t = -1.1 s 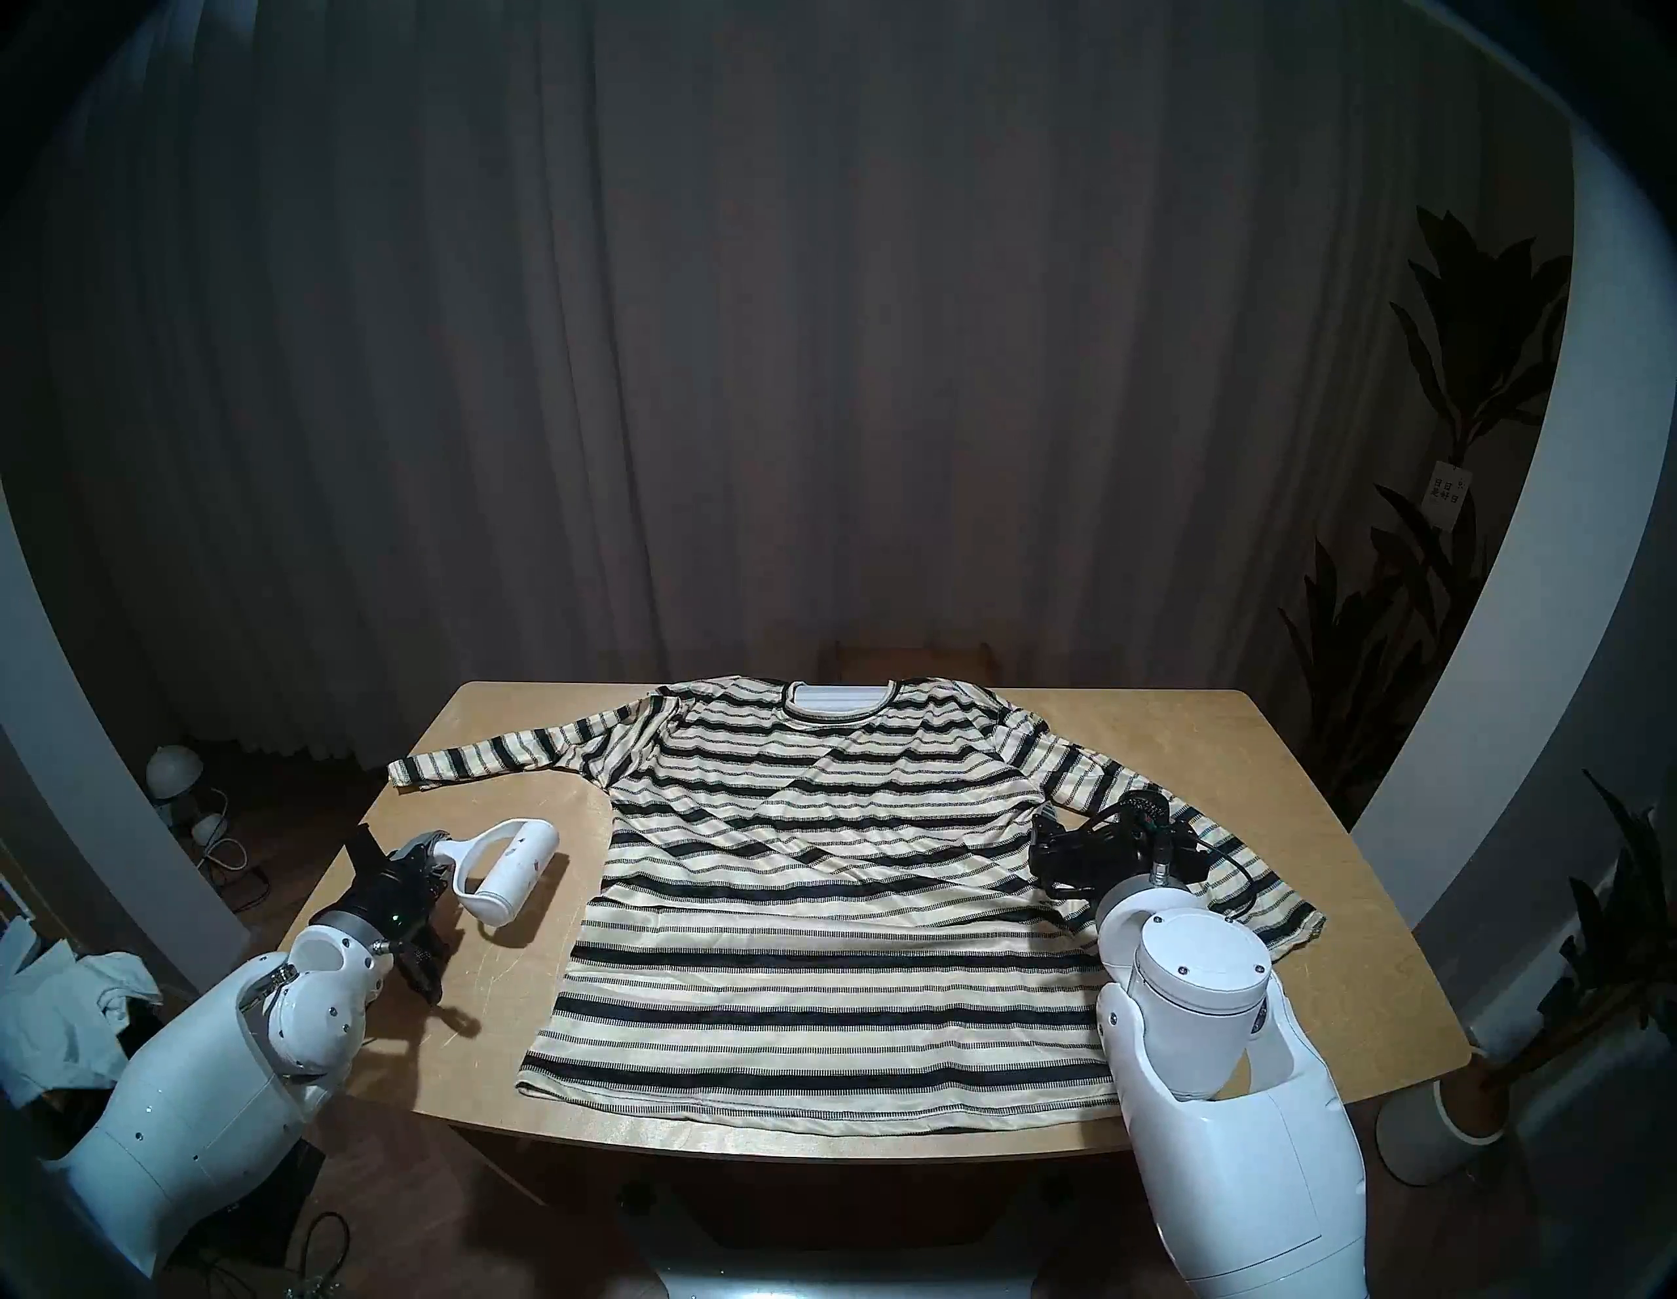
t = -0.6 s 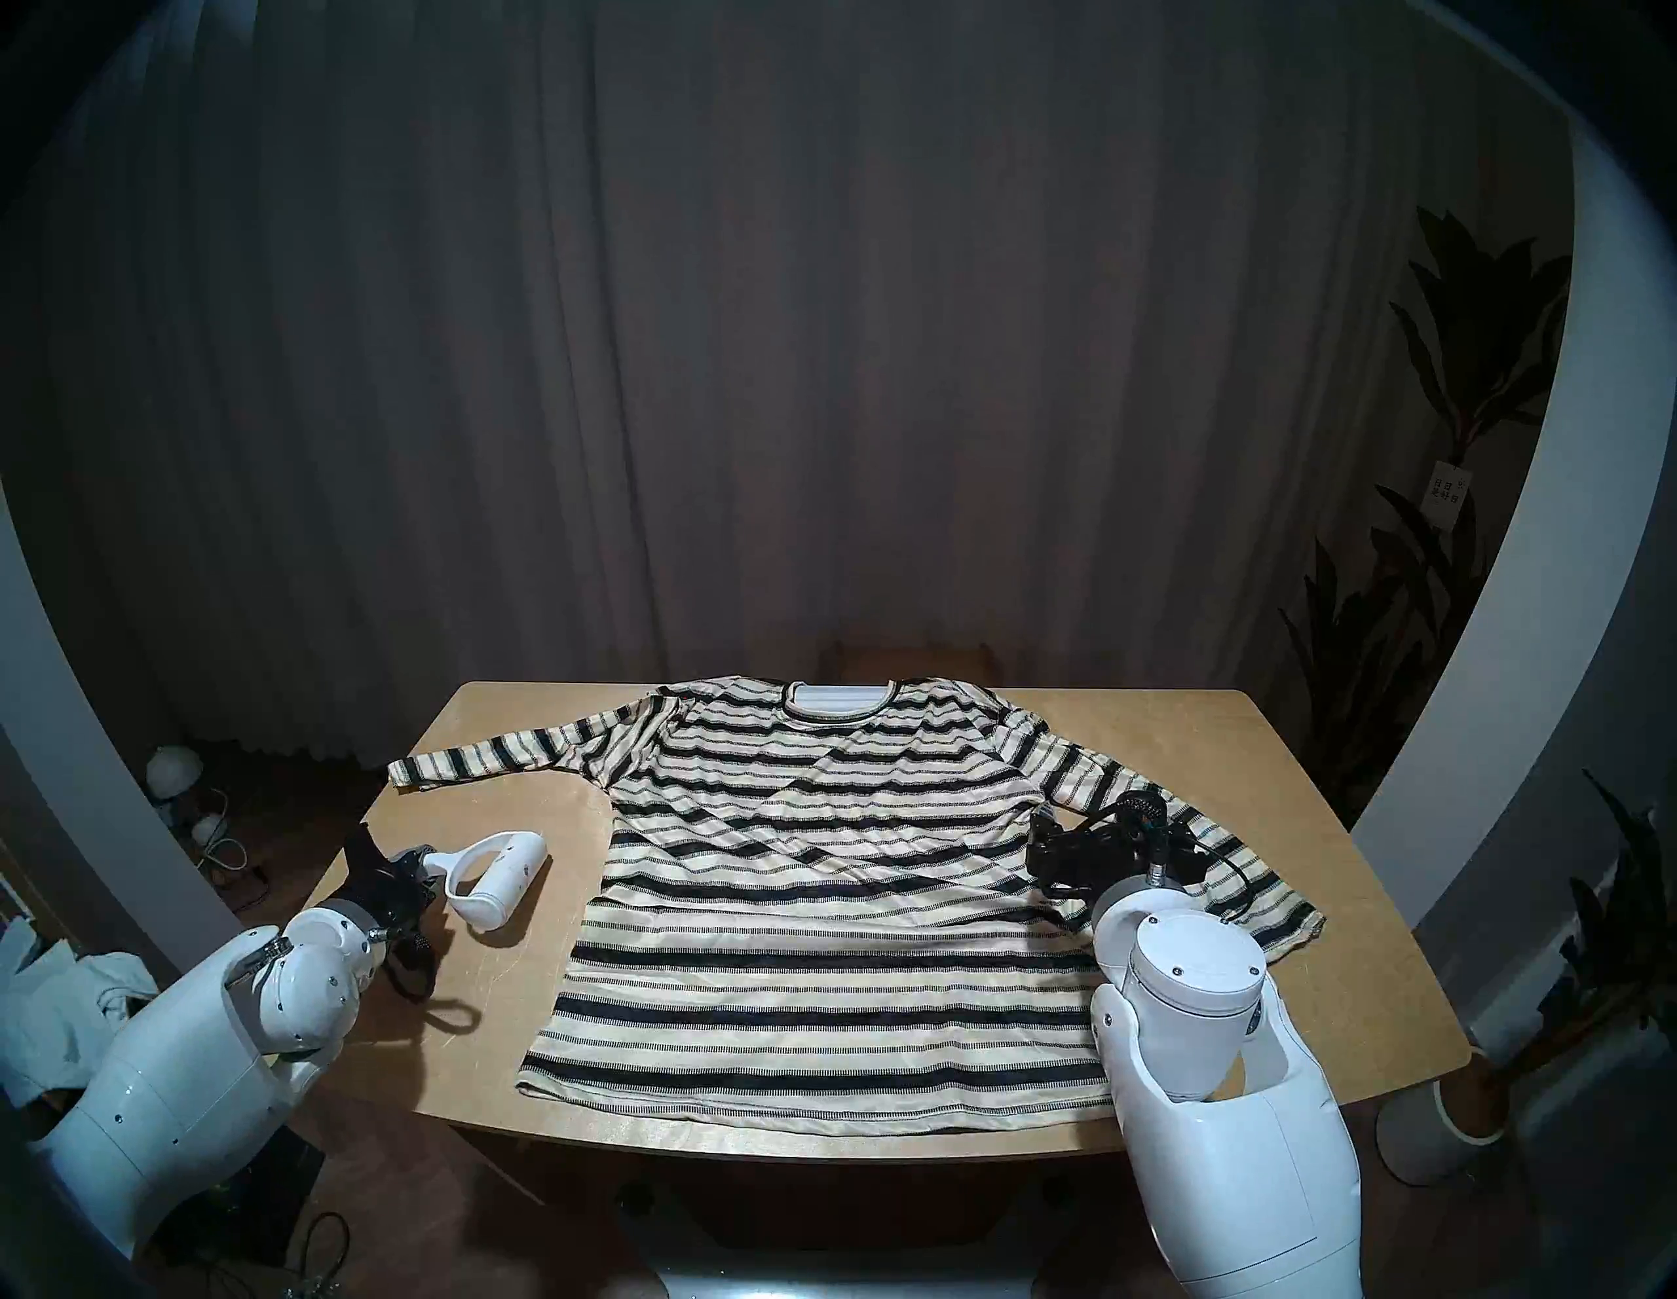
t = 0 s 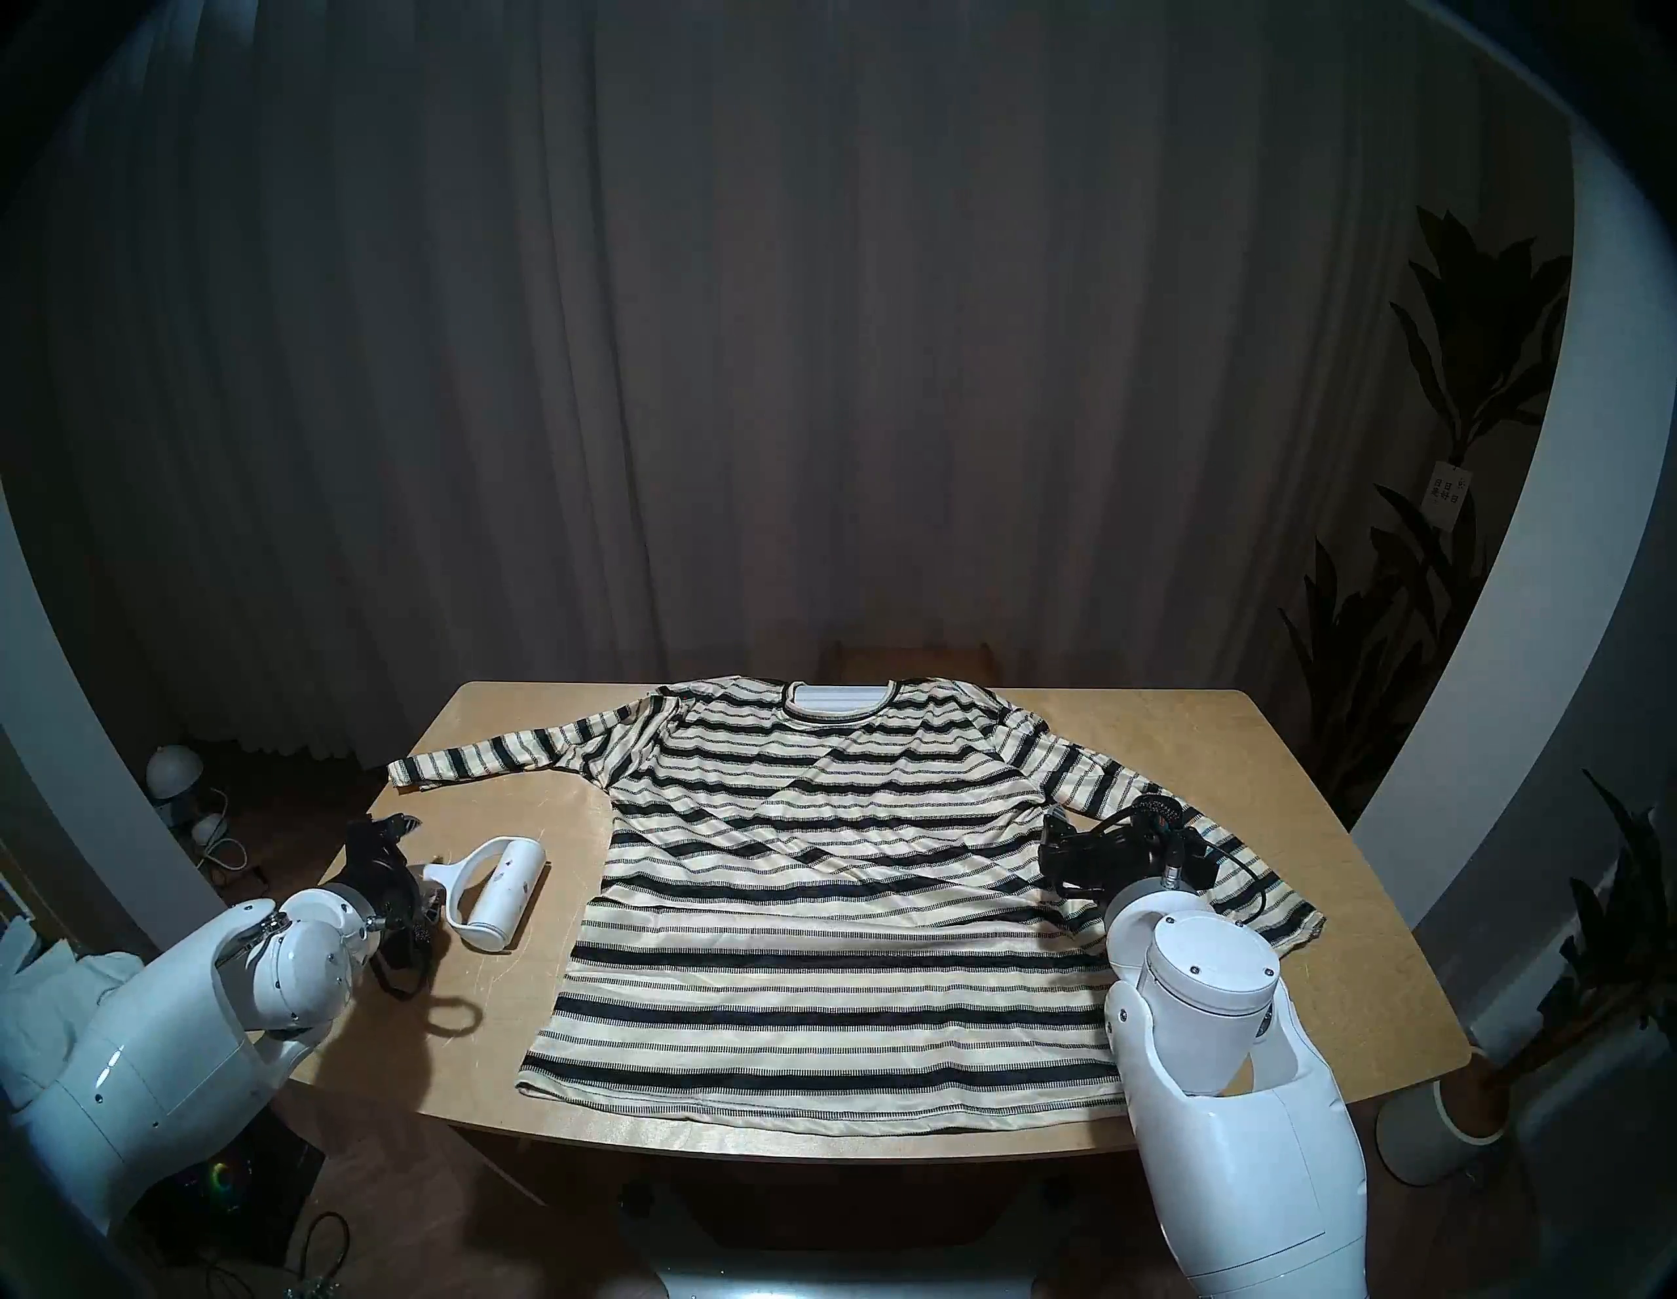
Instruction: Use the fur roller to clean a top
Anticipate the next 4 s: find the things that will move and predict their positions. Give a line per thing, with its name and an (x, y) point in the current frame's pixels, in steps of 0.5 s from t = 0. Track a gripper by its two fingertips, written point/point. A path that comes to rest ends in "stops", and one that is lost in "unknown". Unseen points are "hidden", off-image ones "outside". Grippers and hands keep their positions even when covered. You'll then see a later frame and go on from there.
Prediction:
robot's left gripper: (436, 874)/(427, 843) (430, 916)/(412, 849) (392, 942)/(377, 867) (303, 851)/(308, 777) (283, 733)/(314, 675) (321, 680)/(371, 649) (373, 684)/(433, 679) (386, 685)/(450, 696) (380, 688)/(447, 701)
robot's right gripper: (1136, 813)/(1059, 806) (1142, 816)/(1066, 809) (1142, 821)/(1067, 813) (1138, 817)/(1064, 810) (1104, 763)/(1030, 764) (1090, 716)/(1016, 725) (1082, 696)/(1009, 709) (1063, 708)/(992, 722) (1051, 694)/(981, 708)

